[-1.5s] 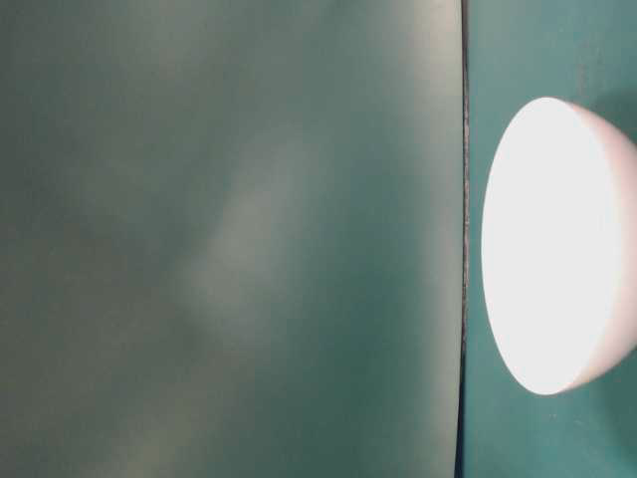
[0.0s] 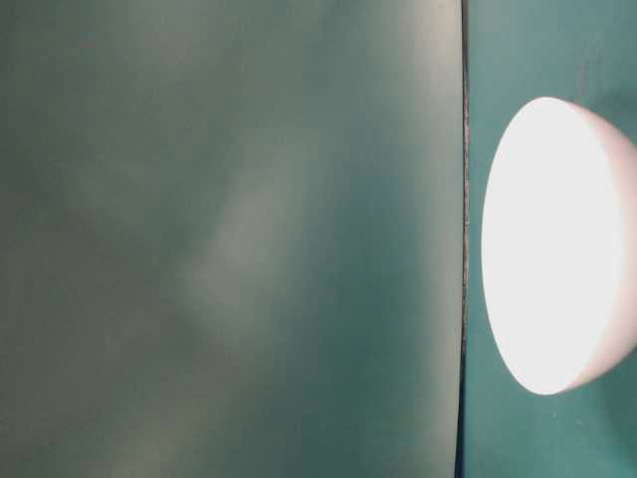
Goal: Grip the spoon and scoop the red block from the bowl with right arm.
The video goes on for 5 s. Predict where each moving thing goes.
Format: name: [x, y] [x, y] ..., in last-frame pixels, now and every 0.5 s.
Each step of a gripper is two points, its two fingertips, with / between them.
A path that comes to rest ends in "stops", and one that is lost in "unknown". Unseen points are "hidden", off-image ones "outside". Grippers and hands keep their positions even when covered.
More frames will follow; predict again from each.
red plastic spoon: hidden hidden hidden hidden hidden hidden [363, 115] [298, 204] [384, 197] [490, 146] [536, 118]
robot's right gripper: outside outside outside outside outside outside outside [227, 80]/[266, 98] [329, 146]/[356, 140] [420, 100]/[421, 94] [466, 81]/[460, 78]

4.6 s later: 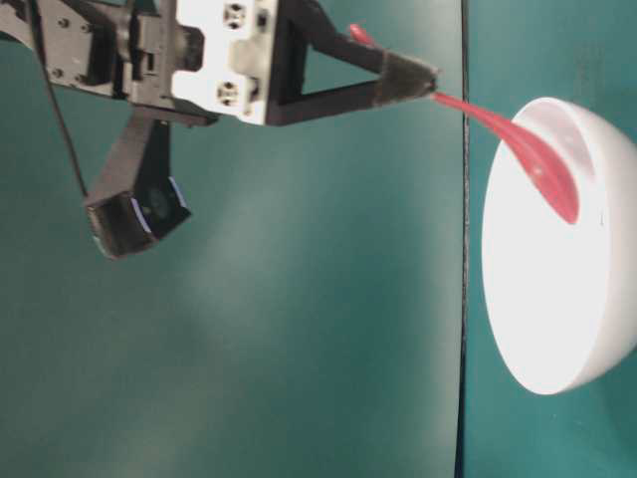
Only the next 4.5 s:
red plastic spoon: [512, 135] [542, 114] [557, 138] [548, 218] [540, 256] [547, 246] [499, 232] [348, 218] [247, 208] [238, 204]
small red block: hidden hidden [608, 240] [588, 315] [573, 335] [576, 332] [507, 307] [338, 277] [236, 262] [228, 259]
robot's right gripper: [438, 95]/[436, 90] [474, 79]/[467, 75] [503, 119]/[489, 111] [495, 192]/[483, 176] [486, 229]/[475, 210] [506, 226]/[493, 208] [505, 165]/[492, 157] [329, 134]/[342, 134] [194, 114]/[225, 119] [196, 113]/[226, 118]

